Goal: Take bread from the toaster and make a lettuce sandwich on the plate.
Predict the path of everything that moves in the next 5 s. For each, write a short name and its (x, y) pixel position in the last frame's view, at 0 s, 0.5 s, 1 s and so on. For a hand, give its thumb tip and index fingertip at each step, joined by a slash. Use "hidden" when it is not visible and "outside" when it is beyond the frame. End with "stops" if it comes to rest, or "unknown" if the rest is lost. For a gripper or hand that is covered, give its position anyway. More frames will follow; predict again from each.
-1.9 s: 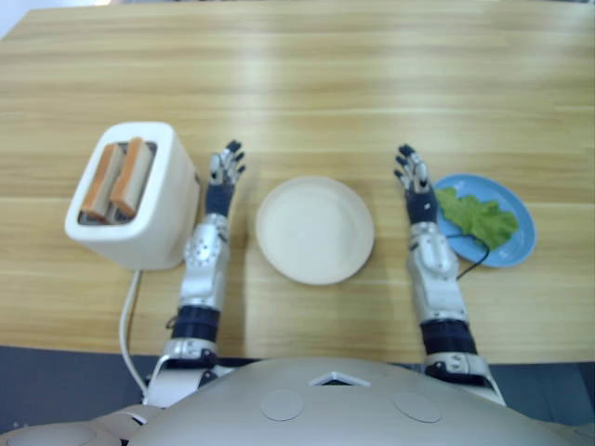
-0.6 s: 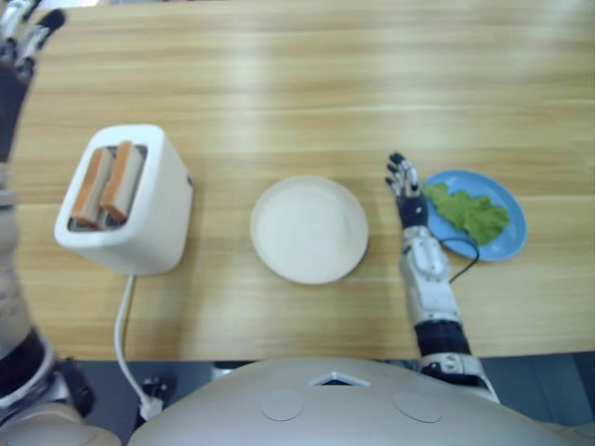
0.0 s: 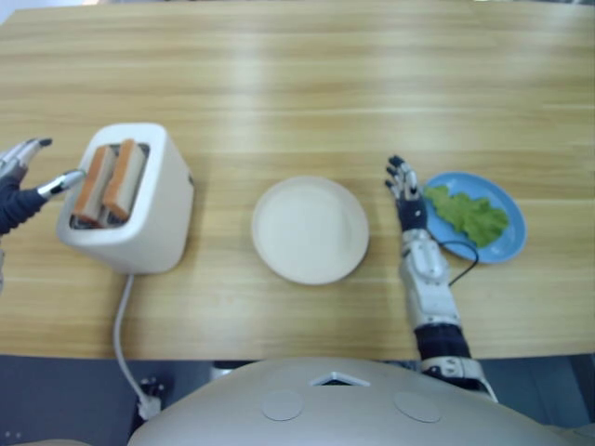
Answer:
bread slice: (98, 190) (98, 190) (98, 190) (98, 190) (98, 190) (99, 190) (99, 190) (97, 184) (87, 174) (43, 142) (82, 87)
left robot hand: (83, 174)/(50, 141) (101, 196)/(64, 163) (99, 198)/(61, 166) (96, 200)/(57, 169) (94, 203)/(54, 173) (83, 191)/(44, 158) (111, 213)/(72, 178) (102, 210)/(71, 178) (81, 180)/(61, 153) (23, 131)/(19, 105) (15, 34)/(11, 21)

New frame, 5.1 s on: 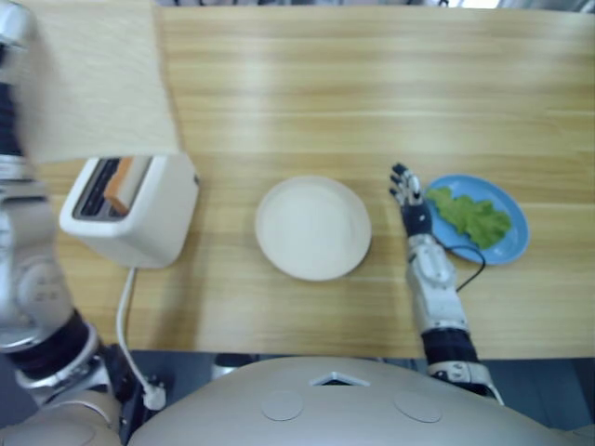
bread slice: (97, 76) (288, 170) (311, 209) (324, 232) stops
green lettuce leaf: (472, 216) (472, 216) (475, 217) (476, 217) (476, 217) (475, 217) (472, 215) (477, 210) (483, 203) (429, 182) (346, 172)
left robot hand: (19, 14)/(14, 5) (275, 129)/(251, 127) (309, 176)/(289, 169) (324, 200)/(305, 180) (312, 189)/(286, 148) (301, 188)/(273, 136) (292, 200)/(266, 154) (289, 206)/(264, 164) (289, 209)/(263, 167) (286, 208)/(261, 168) (283, 206)/(258, 167)
right robot hand: (410, 177)/(396, 165) (414, 178)/(400, 167) (416, 180)/(402, 168) (429, 175)/(417, 153) (458, 158)/(450, 113) (471, 167)/(472, 113) (460, 213)/(475, 172) (468, 227)/(481, 198) (484, 219)/(486, 199) (433, 197)/(431, 177) (352, 185)/(348, 163)

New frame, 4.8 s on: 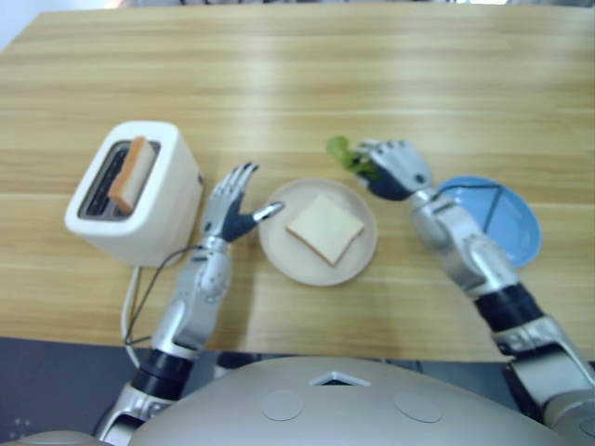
bread slice: (134, 177) (134, 177) (134, 177) (134, 177) (134, 177) (134, 177) (134, 177) (134, 177) (129, 176) (119, 159) (126, 81)
green lettuce leaf: (356, 160) (330, 190) (319, 206) (318, 212) (317, 215) (317, 218) stops
left robot hand: (283, 205)/(258, 166) (284, 206)/(259, 167) (284, 207)/(259, 168) (279, 204)/(254, 163) (258, 182)/(229, 128) (236, 161)/(204, 92) (199, 142)/(159, 58) (160, 178)/(119, 113) (140, 198)/(113, 164) (113, 168)/(91, 144) (65, 63)/(55, 51)
right robot hand: (361, 175)/(356, 151) (339, 200)/(335, 180) (330, 212)/(326, 194) (332, 213)/(328, 193) (350, 200)/(346, 167) (368, 186)/(364, 142) (380, 181)/(377, 129) (378, 192)/(379, 146) (384, 194)/(386, 148) (388, 196)/(390, 150) (389, 196)/(390, 150)

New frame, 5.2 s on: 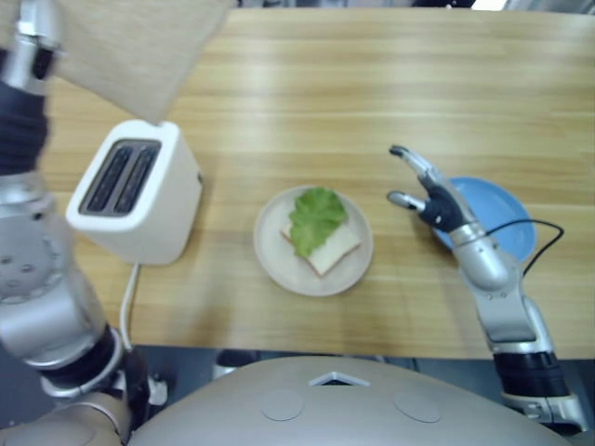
bread slice: (322, 240) (322, 240) (322, 240) (322, 240) (322, 240) (317, 245) (309, 251) (308, 252) (306, 253) (313, 236) (321, 214)
bread slice: (135, 35) (314, 182) (322, 211) (322, 222) (322, 226) (316, 231) (308, 237) (306, 239) (304, 240) (310, 225) (319, 204)
green lettuce leaf: (316, 220) (316, 220) (316, 220) (315, 221) (314, 222) (308, 226) (300, 232) (299, 232) (299, 232) (305, 217) (312, 199)
beige plate: (314, 242) (314, 242) (314, 242) (314, 242) (314, 242) (309, 245) (301, 250) (300, 251) (299, 252) (306, 235) (315, 213)
left robot hand: (39, 5)/(37, 0) (294, 174)/(277, 161) (302, 199)/(283, 189) (305, 211)/(287, 199) (306, 216)/(289, 202) (303, 221)/(285, 207) (289, 228)/(272, 213) (260, 234)/(251, 215) (232, 240)/(229, 218) (239, 236)/(240, 217) (254, 230)/(258, 215)
right robot hand: (389, 196)/(390, 151) (448, 167)/(462, 122) (429, 173)/(443, 128) (370, 226)/(372, 178) (333, 268)/(328, 216) (319, 287)/(310, 233) (321, 295)/(310, 242) (351, 291)/(339, 242) (382, 288)/(368, 242) (380, 274)/(369, 237) (371, 256)/(362, 232)

